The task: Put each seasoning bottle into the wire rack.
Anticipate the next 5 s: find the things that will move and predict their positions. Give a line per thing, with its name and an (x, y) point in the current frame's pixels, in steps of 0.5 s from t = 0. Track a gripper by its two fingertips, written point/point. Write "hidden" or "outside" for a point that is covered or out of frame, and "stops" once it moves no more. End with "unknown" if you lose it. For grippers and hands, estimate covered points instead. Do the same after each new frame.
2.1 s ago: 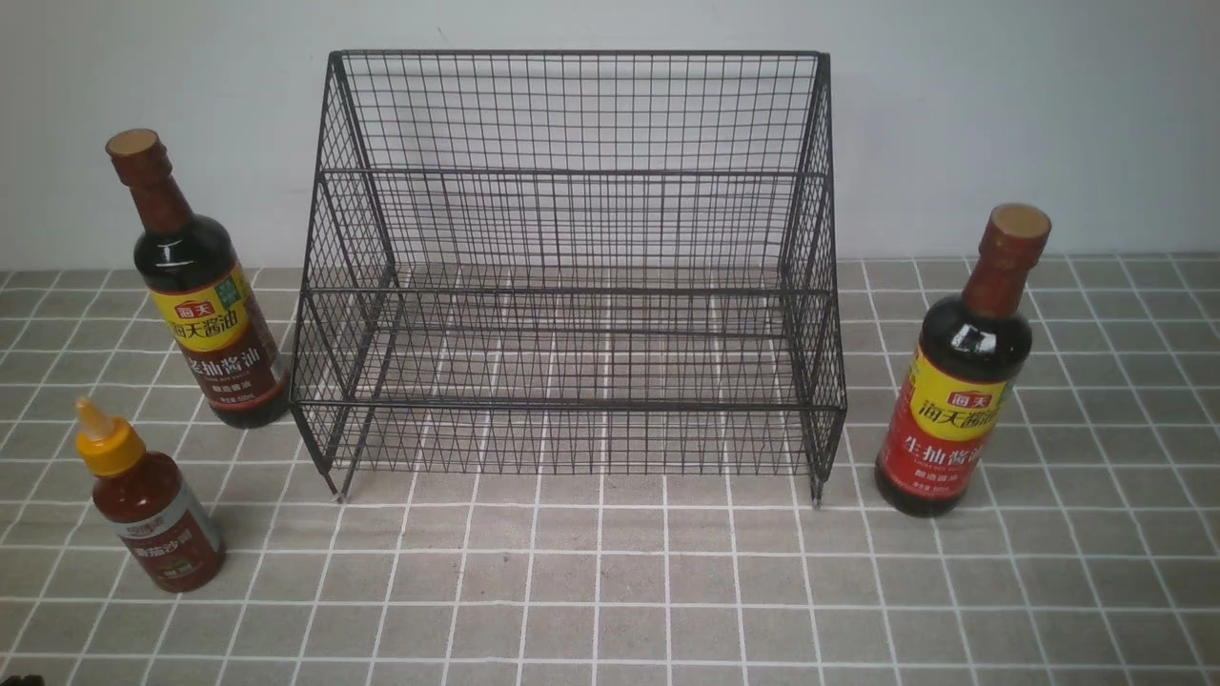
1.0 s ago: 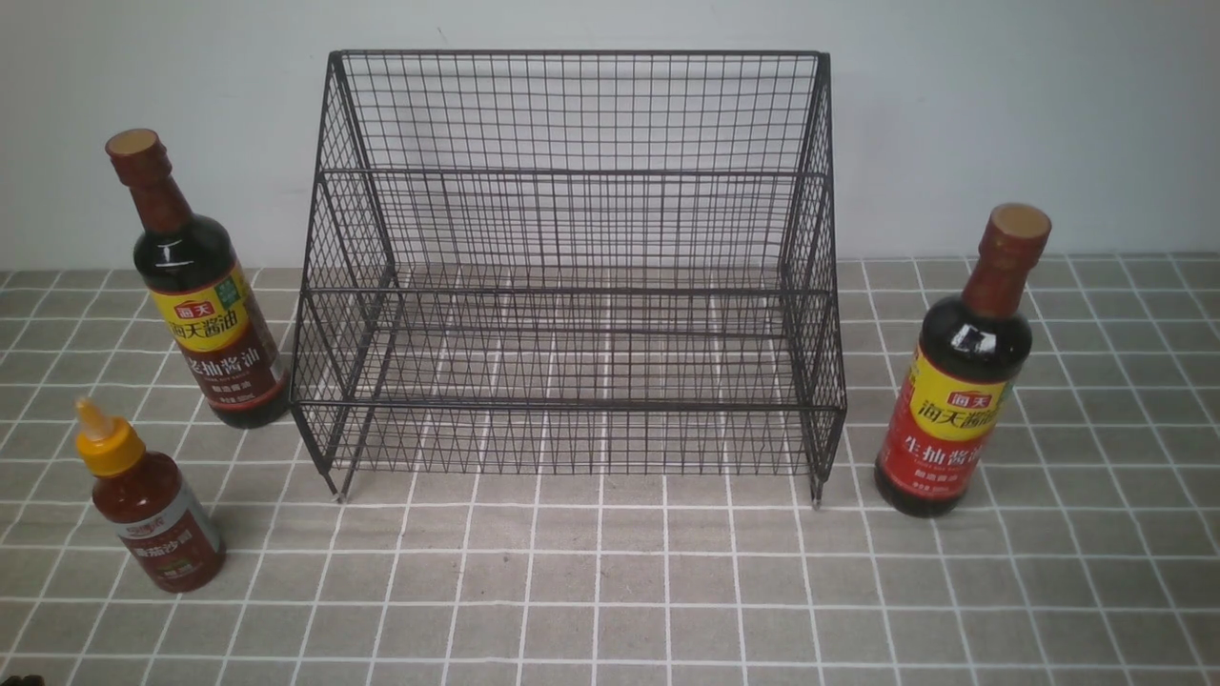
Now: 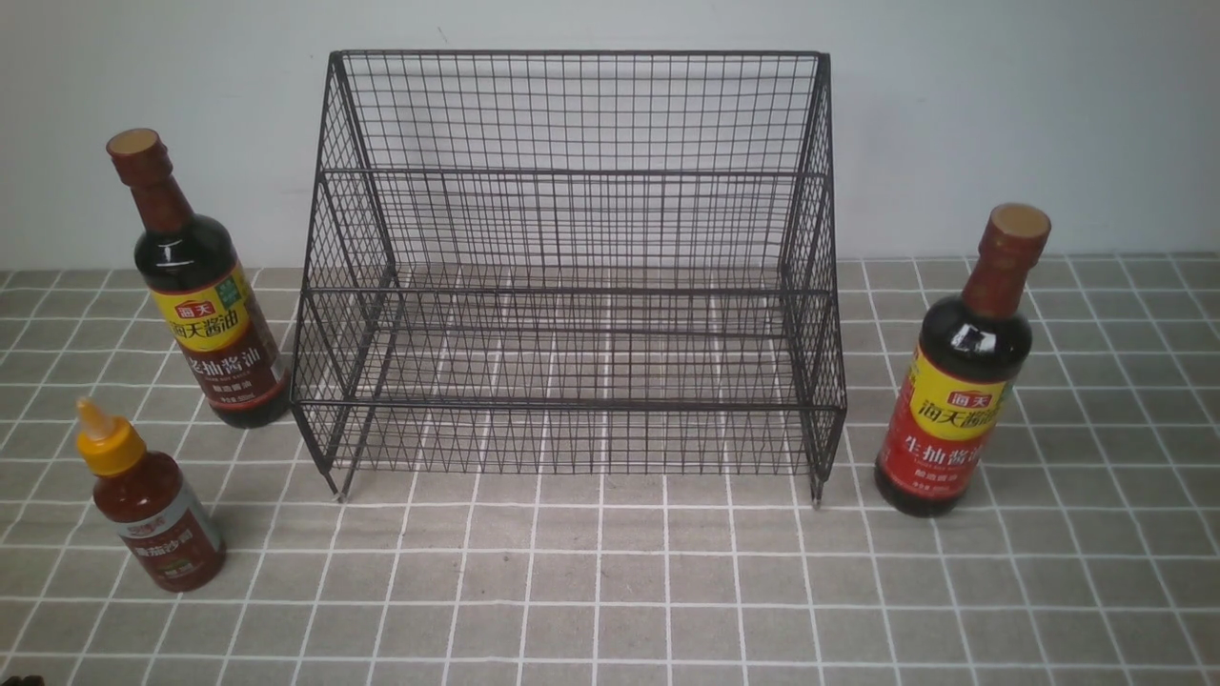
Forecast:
soy sauce bottle with red and yellow label: (959, 372) (959, 372) (959, 372) (959, 373) (1003, 194) (856, 90) (795, 104) (763, 124) (747, 227) (739, 245) (738, 244)
robot's right gripper: outside (1150, 269)/(1168, 266) (955, 239)/(1057, 220) (951, 280)/(993, 270) (1005, 62)/(1056, 48) outside outside outside (707, 95)/(745, 82) (701, 146)/(758, 128) outside

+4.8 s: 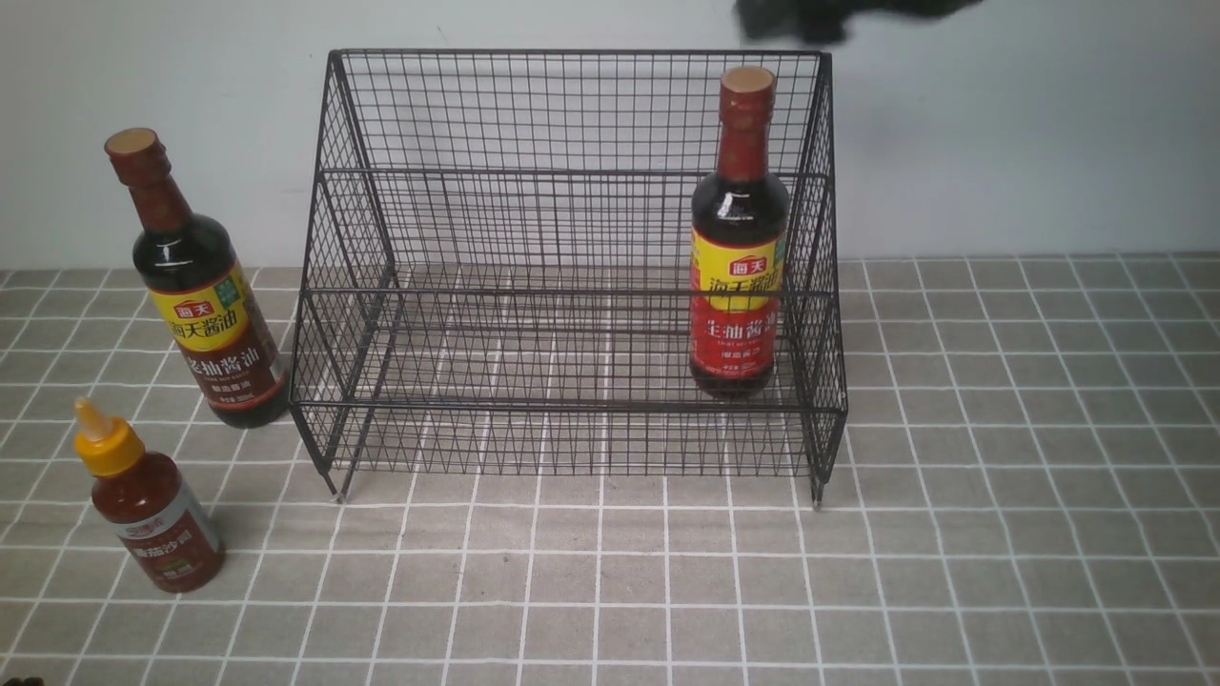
robot's left gripper: outside outside outside outside outside outside outside outside (17, 409)/(25, 408) (89, 449)/(94, 448) (64, 422)/(81, 420)
robot's right gripper: (750, 29)/(835, 7) outside outside outside outside stops

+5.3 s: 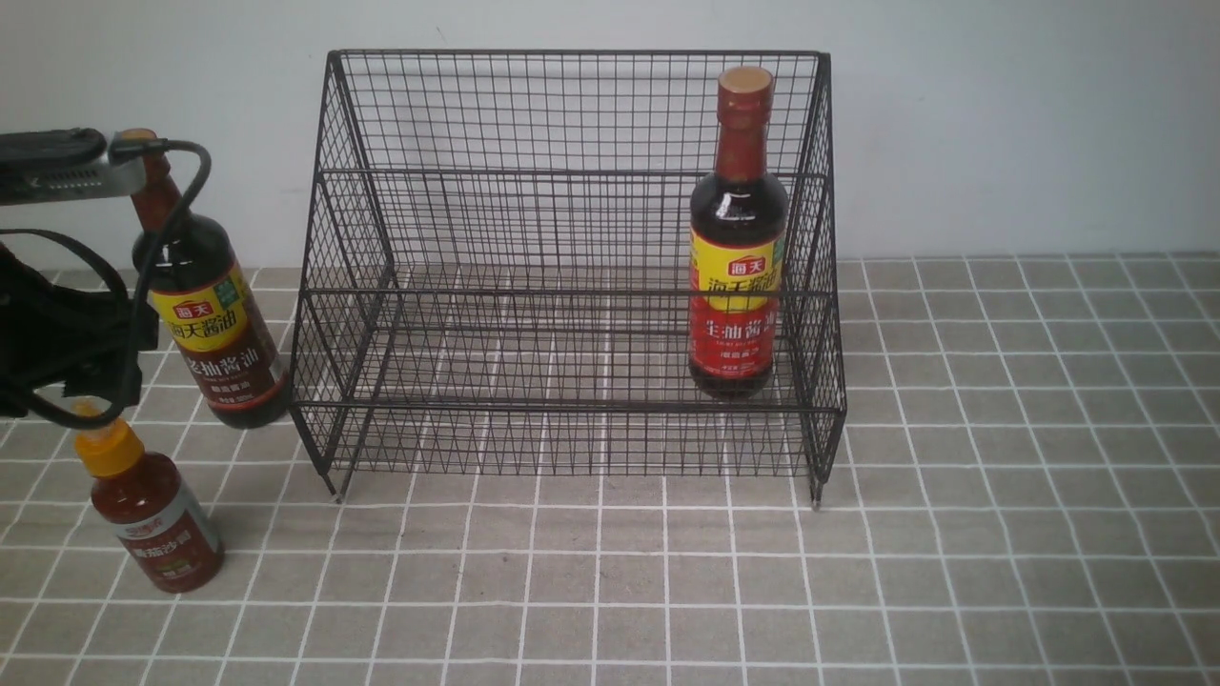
red squeeze bottle with yellow cap: (151, 507) (151, 507) (128, 528) (286, 301) (387, 320) (393, 335) (398, 349) (404, 364) stops
robot's left gripper: (34, 393)/(121, 386) (65, 458)/(161, 453) (77, 471)/(131, 468) (216, 243)/(270, 247) (357, 263)/(403, 268) (379, 316)/(422, 322) (318, 247)/(389, 262) (117, 9)/(121, 8) (67, 100)/(136, 105) (106, 167)/(202, 174) (157, 183)/(199, 185)

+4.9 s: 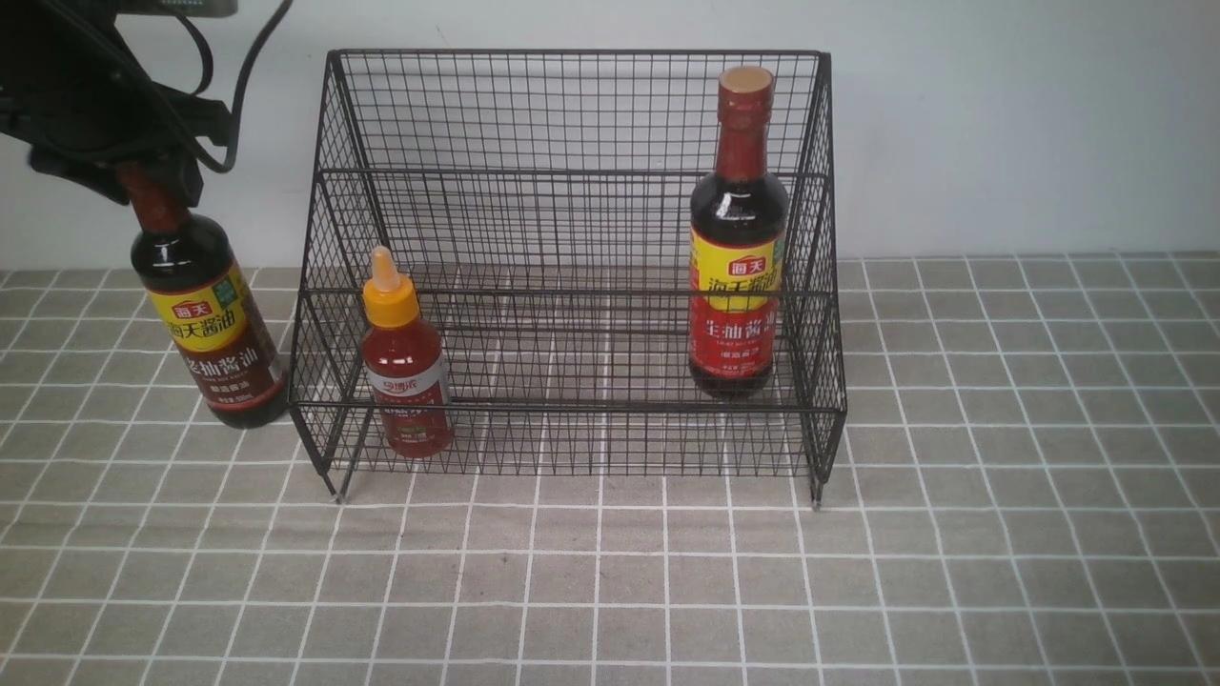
soy sauce bottle with brown and yellow label: (200, 292) (195, 275) (157, 152) (234, 49) (318, 72) (367, 153) (397, 217) (417, 231) stops
robot's left gripper: (142, 183)/(198, 187) (154, 179)/(196, 182) (86, 5)/(138, 10) outside outside outside (383, 85)/(423, 89) (376, 40)/(445, 42) outside outside outside

